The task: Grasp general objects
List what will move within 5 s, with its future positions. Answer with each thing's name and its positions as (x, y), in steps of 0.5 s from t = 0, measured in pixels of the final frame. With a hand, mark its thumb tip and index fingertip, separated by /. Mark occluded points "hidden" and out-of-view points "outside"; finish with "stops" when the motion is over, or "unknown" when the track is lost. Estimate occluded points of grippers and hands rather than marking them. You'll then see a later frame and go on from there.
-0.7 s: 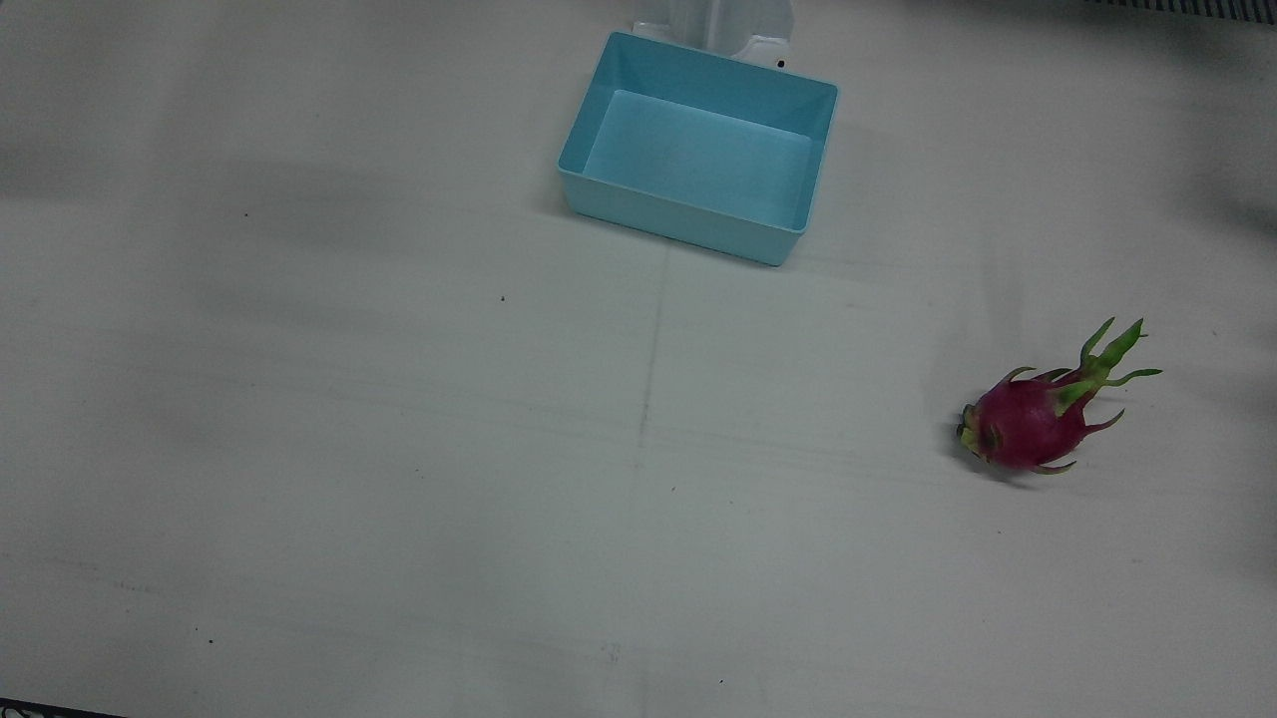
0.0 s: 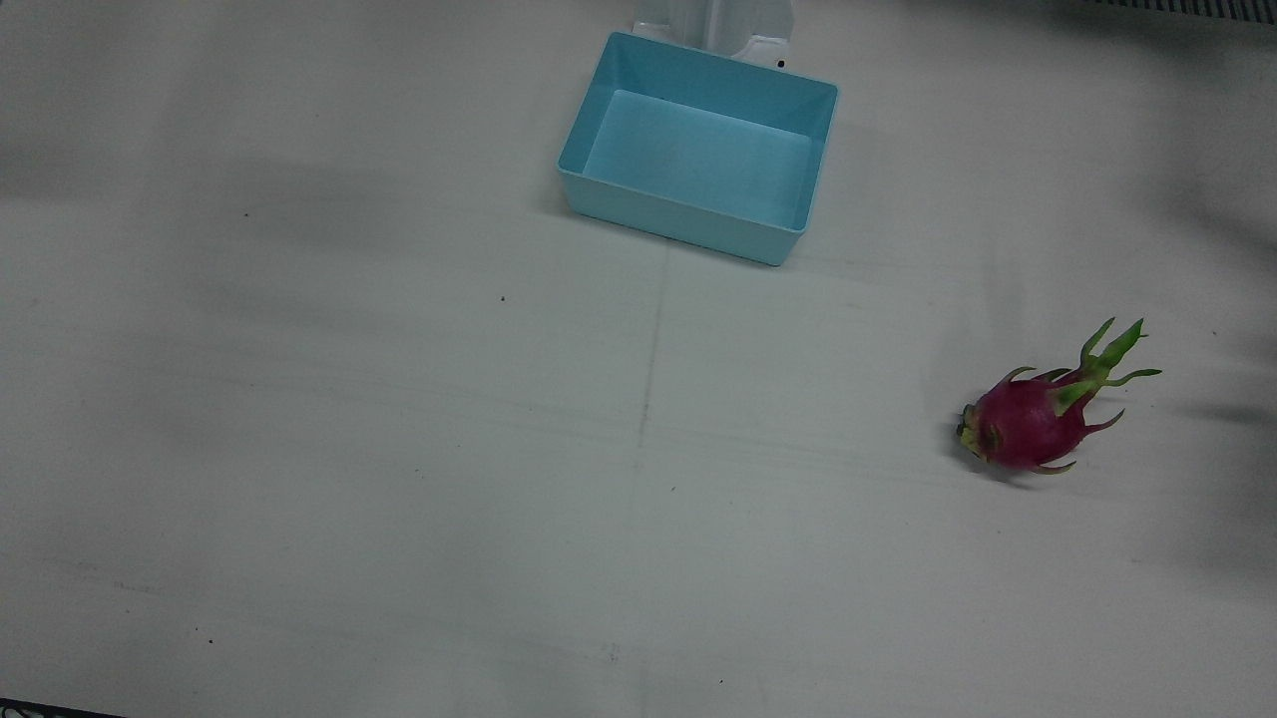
pink dragon fruit: (1038, 415) (1038, 415) (1038, 415) (1038, 415) (1038, 415) (1038, 415) (1044, 415) (1051, 415) (1051, 407) (1047, 392) (1043, 378)
white five-fingered robot hand: outside outside (1201, 375)/(1171, 497) (1151, 363)/(1134, 504) (1096, 350)/(1094, 511) (1044, 338)/(1056, 518) (1070, 353)/(1068, 515) (1096, 368)/(1080, 512) (1093, 364)/(1081, 498) (1066, 344)/(1072, 476) (1039, 324)/(1063, 454)

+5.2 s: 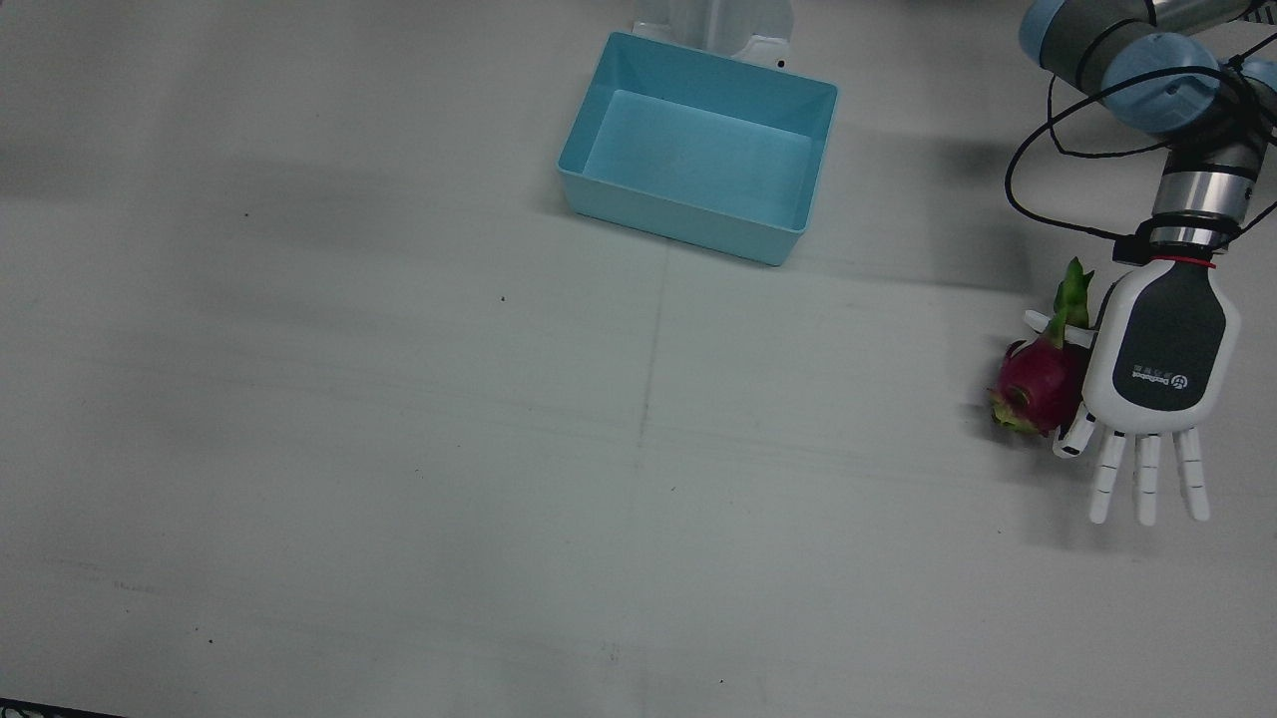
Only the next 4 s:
pink dragon fruit: (1042, 373) (1032, 361) (1022, 350) (1004, 331) (915, 249) (869, 145) (844, 49) (806, 28) (769, 6)
white five-fingered robot hand: (1030, 317)/(1060, 447) (1017, 311)/(1055, 434) (1003, 305)/(1050, 421) (984, 290)/(1033, 401) (913, 200)/(912, 327) (883, 97)/(842, 224) (871, 9)/(800, 124) (837, 5)/(760, 86) (803, 1)/(719, 48)

